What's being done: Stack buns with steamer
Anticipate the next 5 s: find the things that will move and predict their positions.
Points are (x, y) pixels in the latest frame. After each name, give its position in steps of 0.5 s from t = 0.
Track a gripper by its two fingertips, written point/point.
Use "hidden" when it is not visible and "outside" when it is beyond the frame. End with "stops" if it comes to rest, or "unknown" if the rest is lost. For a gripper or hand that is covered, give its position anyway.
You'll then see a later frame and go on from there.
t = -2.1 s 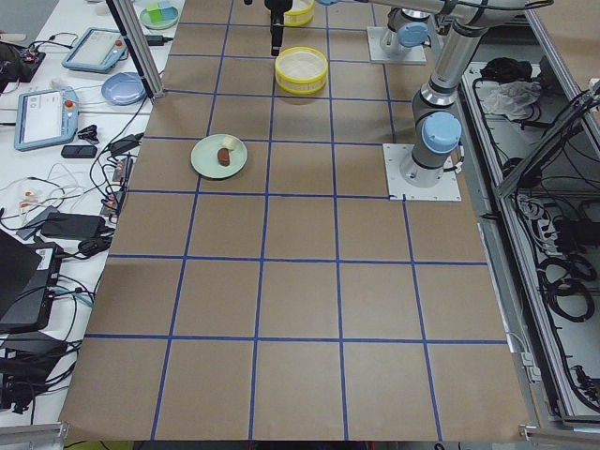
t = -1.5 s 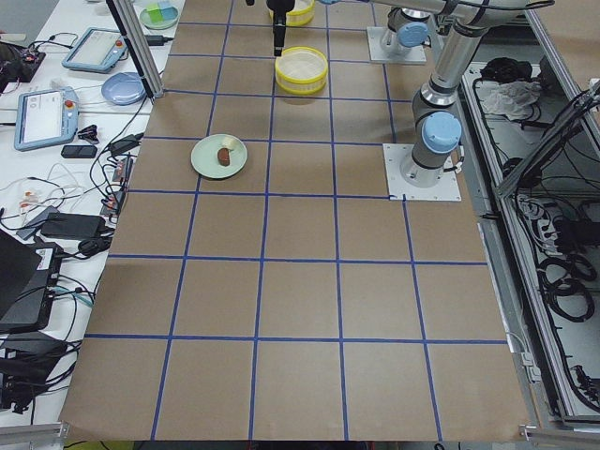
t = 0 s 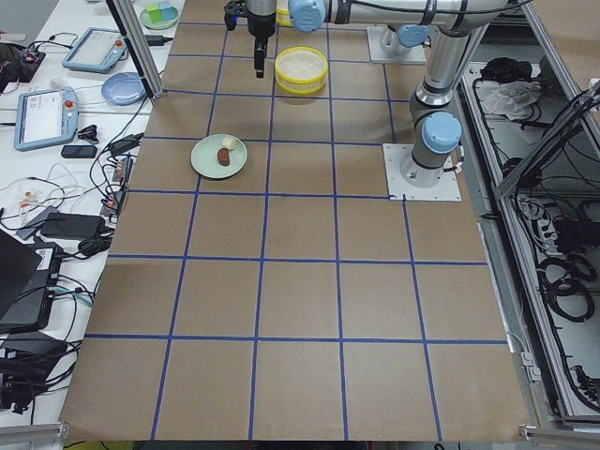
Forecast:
white bun: (229, 143) (229, 143) (229, 143) (229, 143) (229, 142) (229, 142) (234, 124) (239, 105) (256, 71) (274, 59) (291, 51)
robot's left gripper: (259, 79)/(262, 60) (239, 119)/(242, 101) (235, 139)/(238, 121) (235, 147)/(237, 129) (232, 149)/(234, 132) (232, 147)/(234, 139) (231, 140)/(231, 138) (238, 121)/(238, 119) (259, 76)/(259, 74) (284, 51)/(283, 50) (294, 55)/(294, 53)
robot's right gripper: outside outside outside outside outside outside (288, 0)/outside outside outside outside outside

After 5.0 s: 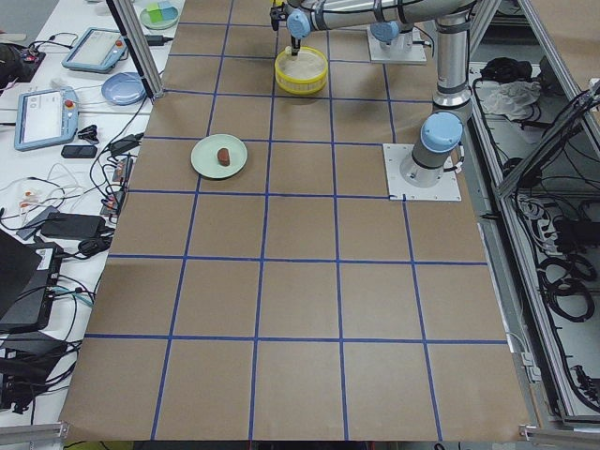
brown bun: (223, 157) (223, 157) (223, 157) (223, 157) (223, 157) (223, 157) (223, 157) (222, 150) (221, 139) (220, 128) (223, 103)
yellow steamer tier: (292, 8) (283, 5) (280, 9) (288, 27) (297, 45) (299, 49) (300, 50) (301, 52) stops
robot's left gripper: (295, 55)/(294, 53) (297, 58)/(296, 46) (282, 59)/(283, 41) (257, 91)/(259, 72) (243, 131)/(247, 112) (224, 155)/(228, 136) (227, 163)/(231, 145) (230, 162)/(232, 153) (228, 154)/(229, 152) (226, 138)/(227, 137) (229, 113)/(230, 112)
robot's right gripper: outside outside outside (291, 20)/(291, 19) (299, 36)/(299, 34) (297, 35)/(297, 34) (298, 36)/(298, 35) (299, 39)/(299, 38) (301, 41)/(301, 40) (302, 41)/(301, 40) (298, 39)/(296, 28)

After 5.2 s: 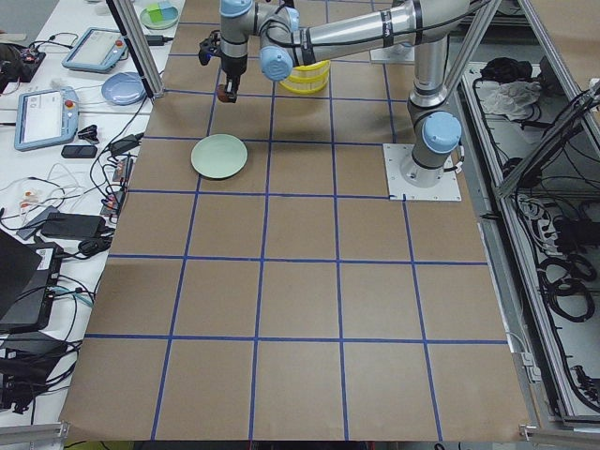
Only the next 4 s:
brown bun: (225, 94) (256, 61) (283, 42) (300, 52) (307, 59) stops
robot's left gripper: (232, 103)/(233, 101) (262, 67)/(262, 66) (290, 45)/(290, 44) (305, 44)/(305, 43) (311, 50)/(310, 40) (296, 53)/(295, 38) (274, 62)/(274, 44) (269, 60)/(269, 41) (268, 64)/(268, 45)
robot's right gripper: (295, 32)/(292, 19) outside outside stops

